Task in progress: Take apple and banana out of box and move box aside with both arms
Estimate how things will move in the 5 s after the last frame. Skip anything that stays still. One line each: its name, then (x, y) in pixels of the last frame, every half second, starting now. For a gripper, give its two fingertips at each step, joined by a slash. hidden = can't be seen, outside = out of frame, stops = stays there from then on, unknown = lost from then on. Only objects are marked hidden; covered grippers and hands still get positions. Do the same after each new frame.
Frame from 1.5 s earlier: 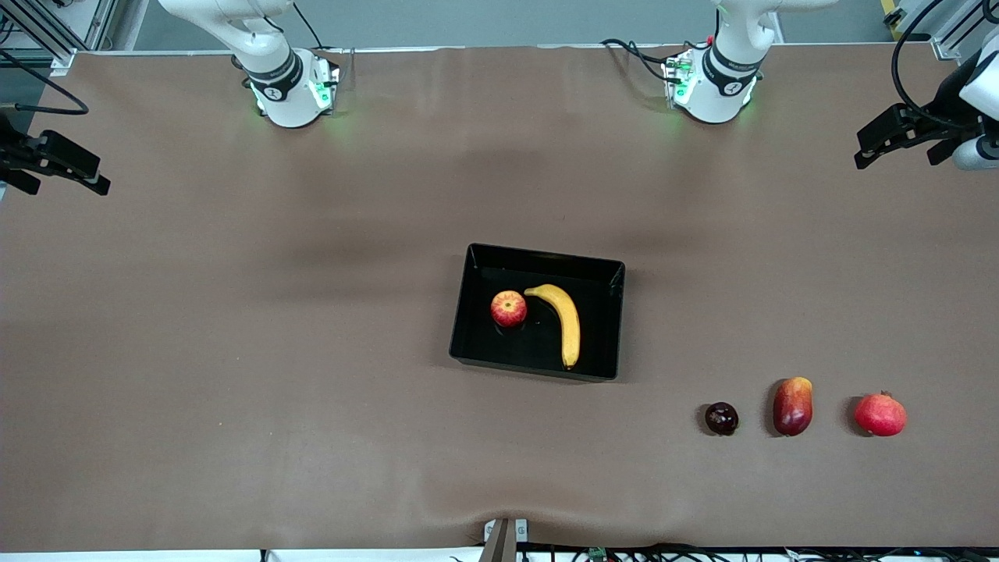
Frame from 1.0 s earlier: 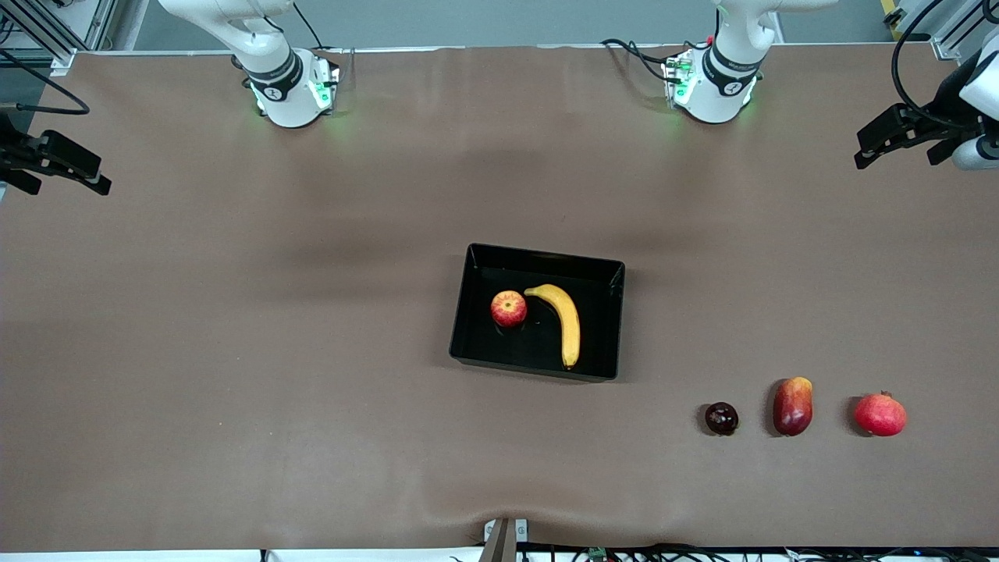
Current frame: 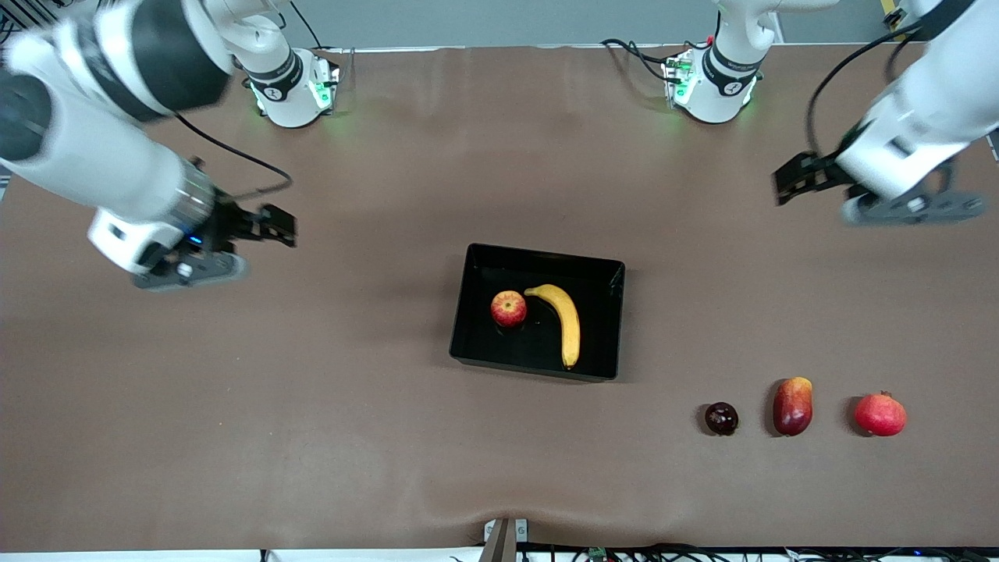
yellow banana: (560, 318) (560, 318) (560, 318) (560, 318) (560, 318) (560, 318) (561, 319) (561, 319) (562, 320) (573, 318) (645, 315)
robot's left gripper: (779, 201)/(844, 199) (666, 263)/(722, 253) (584, 289)/(631, 274) (556, 302)/(598, 287) (556, 311)/(595, 296) (551, 318)/(589, 303) (553, 316)/(587, 303) (558, 315)/(575, 308) (558, 317)/(575, 311) (569, 314)/(588, 306) (641, 313)/(662, 305)
robot's right gripper: (234, 250)/(290, 241) (211, 266)/(266, 262) (104, 250)/(162, 252) (70, 224)/(133, 226) stops

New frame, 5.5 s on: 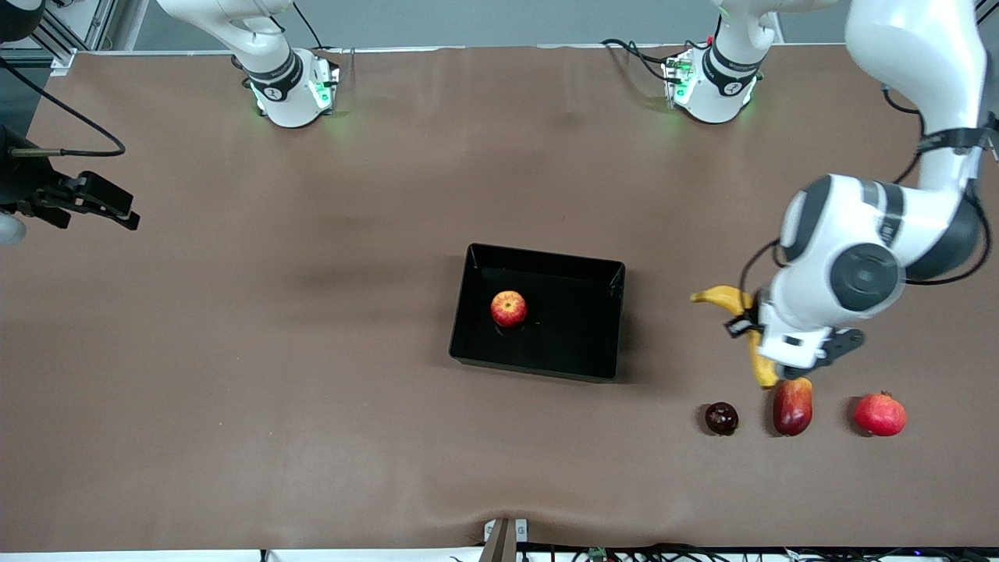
yellow banana: (745, 328) (765, 334) (786, 340) (807, 347) stops
robot's left gripper: (737, 324)/(757, 313) (800, 331)/(817, 321) (805, 342)/(820, 331) (800, 345)/(815, 335) (797, 352)/(825, 333) (794, 351)/(836, 331) (696, 334)/(744, 326) (570, 313)/(619, 312) (508, 306)/(554, 304) (486, 306)/(530, 307) (483, 309)/(524, 310)
robot's right gripper: (70, 222)/(134, 224) (70, 222)/(134, 224) (70, 222)/(134, 224) (70, 222)/(134, 224) (70, 222)/(134, 224) (70, 222)/(134, 224) (72, 224)/(135, 226) (72, 224)/(135, 226) (80, 218)/(143, 220) (85, 221)/(147, 222) (119, 228)/(180, 225)

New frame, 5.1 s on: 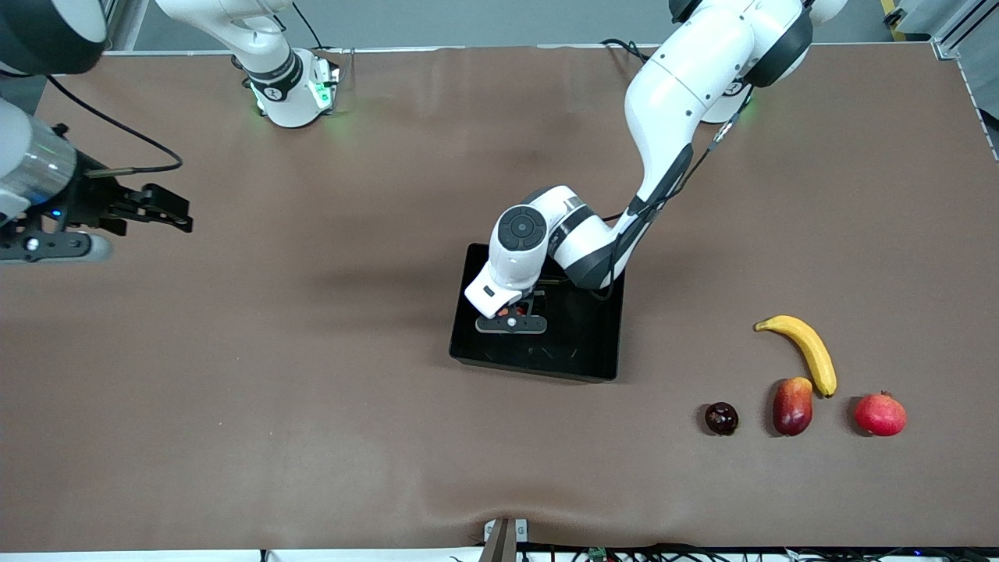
red-yellow apple: (509, 308) (509, 308) hidden hidden hidden hidden (732, 329) (735, 333) stops
black box: (539, 312) (539, 312) (539, 312) (539, 312) (539, 312) (539, 312) (539, 312) (541, 313) (545, 315) (468, 347) (373, 344)
robot's left gripper: (484, 310)/(525, 311) (483, 312)/(523, 314) (487, 314)/(519, 315) (486, 315)/(519, 315) (512, 322)/(551, 319) (617, 340)/(657, 332) (700, 339)/(738, 330) (717, 336)/(751, 326) (720, 346)/(751, 338) (713, 349)/(743, 341) (712, 350)/(746, 342)
robot's right gripper: (127, 229)/(188, 226) (151, 232)/(209, 227) (223, 261)/(275, 253) (279, 289)/(329, 283) (319, 298)/(368, 294) (397, 304)/(442, 305) (447, 299)/(489, 300) (459, 307)/(478, 308) (464, 314)/(465, 314) (386, 329)/(388, 329) (280, 330)/(281, 330)

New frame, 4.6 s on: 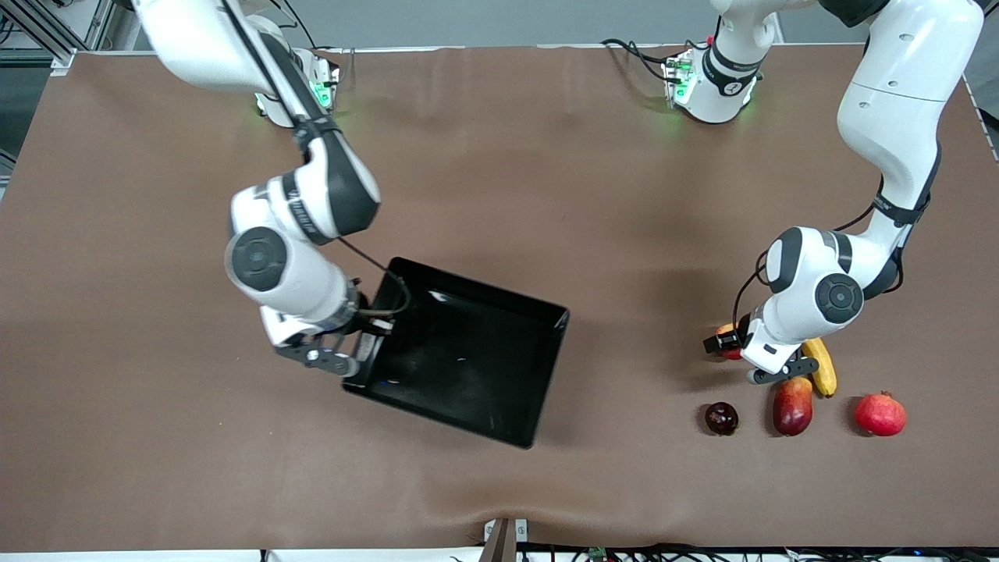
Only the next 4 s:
black box: (457, 351) (358, 343) (259, 334) (197, 331) (190, 335) stops
robot's left gripper: (713, 349)/(743, 341) (712, 352)/(749, 343) (761, 354)/(807, 342) (841, 300)/(899, 281) (851, 238)/(912, 219) (865, 195)/(929, 183) (846, 178)/(911, 170) stops
robot's right gripper: (376, 329)/(377, 330) (258, 330)/(260, 330) (161, 326)/(162, 326) (122, 326)/(123, 326) (123, 334)/(124, 335) (98, 346)/(122, 345) (52, 370)/(104, 361) (93, 337)/(148, 330) (90, 231)/(152, 228)

